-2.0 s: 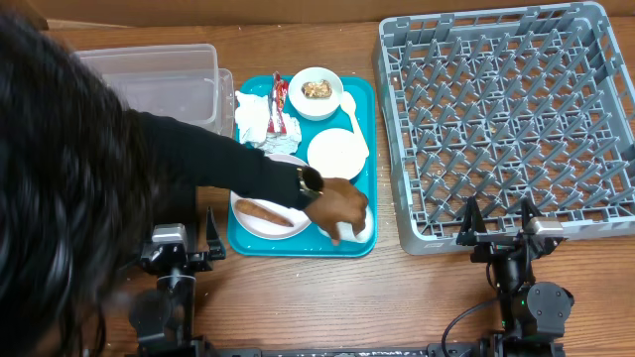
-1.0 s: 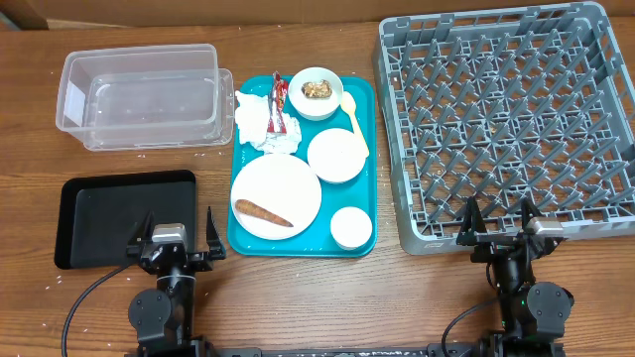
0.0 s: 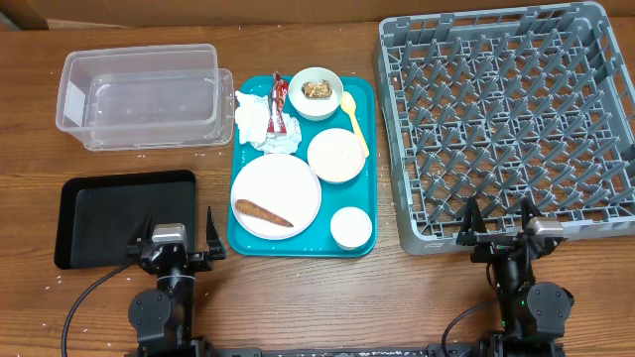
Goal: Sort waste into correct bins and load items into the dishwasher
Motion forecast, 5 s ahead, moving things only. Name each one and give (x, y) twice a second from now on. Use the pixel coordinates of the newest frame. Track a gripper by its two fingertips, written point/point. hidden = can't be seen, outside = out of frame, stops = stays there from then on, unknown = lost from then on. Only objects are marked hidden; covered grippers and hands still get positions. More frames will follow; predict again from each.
crumpled white napkin: (267, 124) (267, 124) (267, 124) (267, 124) (267, 124) (267, 124) (267, 124) (267, 124) (269, 121) (271, 119) (240, 106)
red wrapper: (278, 103) (278, 103) (278, 103) (278, 103) (278, 103) (278, 103) (278, 103) (278, 103) (278, 94) (278, 85) (278, 79)
robot's left gripper: (154, 213)/(209, 209) (154, 213)/(209, 209) (154, 213)/(208, 209) (151, 209)/(207, 206) (139, 195)/(200, 193) (164, 77)/(222, 88) (242, 57)/(291, 73) (251, 107)/(288, 110) (253, 120)/(289, 121) (271, 127)/(271, 127) (258, 51)/(258, 51)
robot's right gripper: (472, 197)/(524, 199) (472, 197)/(524, 199) (478, 196)/(530, 200) (481, 193)/(530, 197) (486, 191)/(538, 190) (507, 163)/(568, 167) (492, 133)/(548, 144) (473, 136)/(524, 148) stops

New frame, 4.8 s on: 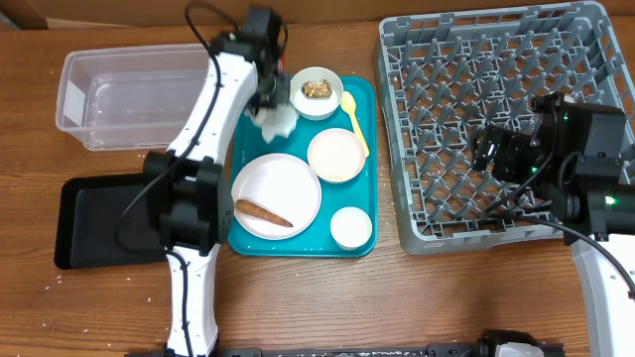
crumpled white napkin: (273, 117) (192, 90) (166, 95) (167, 112) stops
red wrapper: (278, 79) hidden hidden (155, 82) stops
white bowl: (316, 93) (316, 93) (316, 93) (316, 93) (316, 93) (316, 93) (316, 93) (317, 97) (299, 96) (268, 90) (225, 96)
brown food chunk: (316, 89) (316, 89) (316, 89) (316, 89) (316, 89) (316, 89) (316, 89) (319, 94) (303, 94) (273, 89) (249, 85)
robot's left gripper: (270, 97)/(271, 97) (180, 55)/(180, 55) (136, 90)/(177, 70) (181, 37)/(230, 31) (270, 51)/(309, 62) (282, 75)/(309, 80) (287, 94)/(302, 94) (288, 98)/(294, 98) (292, 98)/(292, 98) (278, 82)/(278, 82) (187, 85)/(187, 85)

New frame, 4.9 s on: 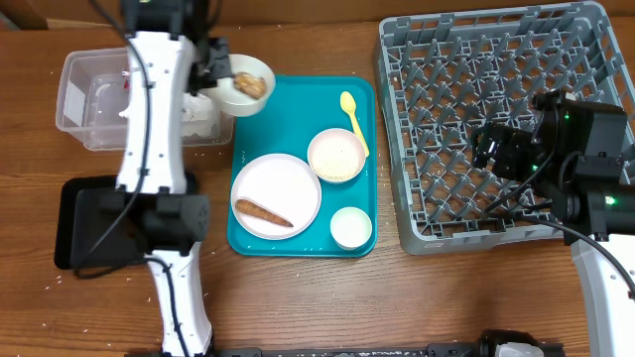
white bowl: (243, 85) (155, 138) (67, 191) (43, 186) (87, 161) (151, 143) (218, 129) (286, 116) stops
brown food chunk: (249, 85) hidden hidden hidden hidden hidden hidden (142, 211) stops
robot's left gripper: (207, 86)/(207, 86) (86, 196)/(87, 196) (48, 215)/(48, 215) (31, 165)/(31, 165) (54, 149)/(54, 149) (253, 83)/(253, 83) (271, 92)/(271, 92) (249, 118)/(272, 112) (240, 102)/(284, 98) (340, 121)/(366, 139) (347, 147)/(362, 159)
robot's right gripper: (473, 135)/(524, 147) (468, 138)/(518, 149) (468, 138)/(517, 149) (466, 139)/(515, 151) (466, 141)/(514, 153) (465, 141)/(514, 153) (462, 144)/(510, 155) (454, 131)/(499, 140) (390, 99)/(433, 101) (466, 97)/(509, 122) (487, 105)/(529, 134)

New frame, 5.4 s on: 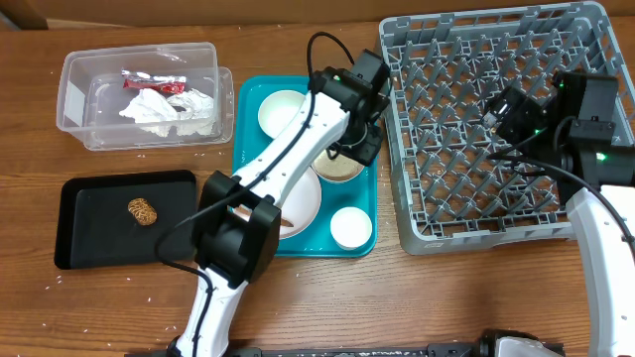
pink bowl: (336, 156) (336, 156) (332, 149) (323, 143) (290, 122) (241, 90) (134, 176) (130, 223) (119, 207) (109, 191) (101, 178)
white rice: (336, 160) (336, 160) (332, 154) hidden hidden (239, 96) (129, 181) (120, 233) (117, 231) (113, 230) (110, 228)
robot's left gripper: (351, 150)/(373, 160) (350, 158)/(365, 164) (348, 151)/(359, 155) (346, 155)/(346, 155) (343, 134)/(343, 134) (273, 90)/(273, 90) (166, 159)/(167, 159) (140, 202)/(140, 202) (102, 188)/(102, 188) (98, 175)/(98, 175) (89, 167)/(89, 167)

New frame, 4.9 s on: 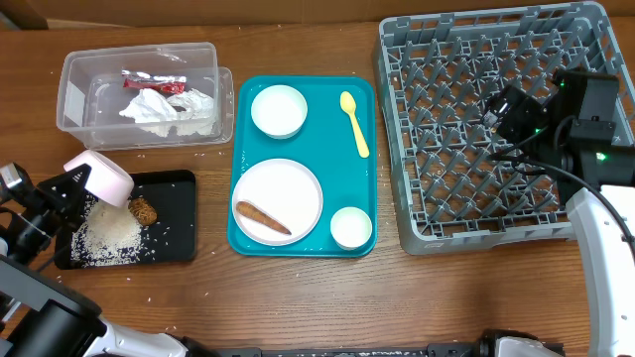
pink bowl: (100, 178) (103, 179) (142, 148) (238, 69) hidden hidden (332, 136) stops
carrot: (263, 218) (263, 218) (263, 218) (263, 218) (263, 218) (263, 218) (263, 218) (263, 218) (264, 219) (265, 218) (240, 207)
robot's left gripper: (89, 167)/(89, 167) (88, 166)/(88, 166) (111, 152)/(111, 152) (269, 73)/(269, 73) (360, 133)/(360, 133) (345, 150)/(351, 157) (274, 144)/(297, 150) (244, 204)/(272, 202) (252, 213)/(278, 214) (252, 219)/(275, 212) (245, 218)/(248, 217)
robot's right gripper: (489, 103)/(531, 131) (488, 105)/(531, 133) (488, 105)/(531, 133) (488, 107)/(531, 135) (488, 109)/(530, 137) (487, 111)/(530, 139) (487, 112)/(530, 140) (487, 114)/(529, 142) (486, 115)/(529, 143) stops

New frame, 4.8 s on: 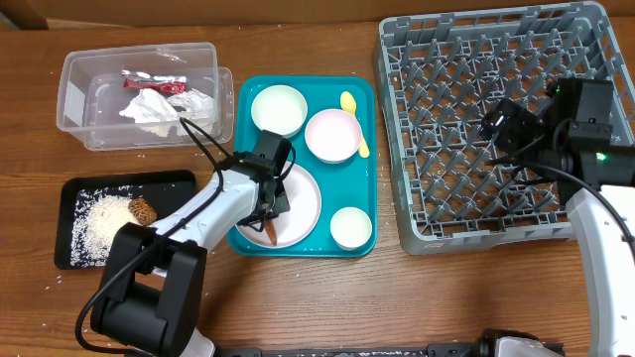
carrot: (266, 217) (201, 191) (152, 227) (159, 236) stops
robot's left gripper: (260, 212)/(263, 211) (190, 175)/(194, 173) (139, 228)/(141, 224) (148, 244)/(155, 226) (149, 171)/(169, 156) (289, 146)/(321, 161) (322, 170)/(347, 194) (319, 186)/(339, 211) (327, 197)/(343, 217) (323, 204)/(338, 221) (331, 222)/(331, 222)

